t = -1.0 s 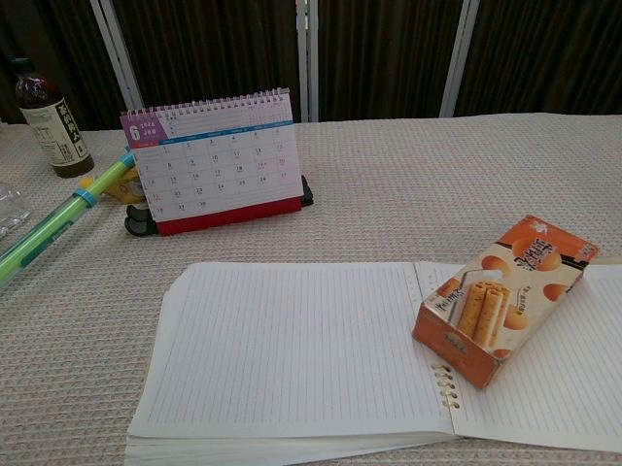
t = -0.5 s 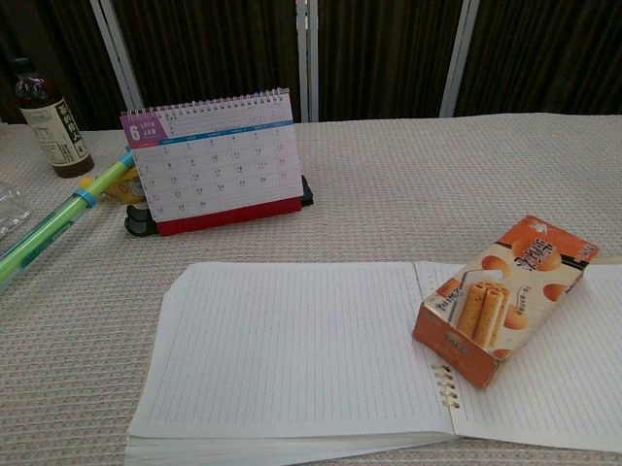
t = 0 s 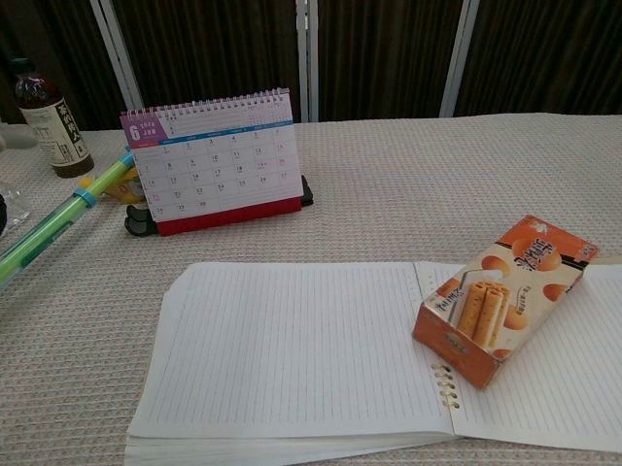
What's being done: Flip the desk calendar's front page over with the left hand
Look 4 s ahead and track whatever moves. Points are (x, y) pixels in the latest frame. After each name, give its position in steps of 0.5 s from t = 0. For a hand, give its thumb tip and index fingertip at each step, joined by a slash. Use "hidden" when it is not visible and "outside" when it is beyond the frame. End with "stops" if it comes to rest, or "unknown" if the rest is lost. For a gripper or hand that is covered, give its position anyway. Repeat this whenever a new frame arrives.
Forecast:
spiral desk calendar: (216, 161) (216, 161) (216, 161) (218, 161) (225, 159) (229, 150) (226, 141) (224, 137) (225, 153)
left robot hand: (37, 141)/(4, 148) (144, 194)/(118, 241) (158, 198)/(146, 225) (169, 198)/(155, 217) (200, 192)/(183, 207) (225, 156)/(201, 172) (200, 49)/(204, 116) (166, 37)/(161, 62) (151, 70)/(141, 80)

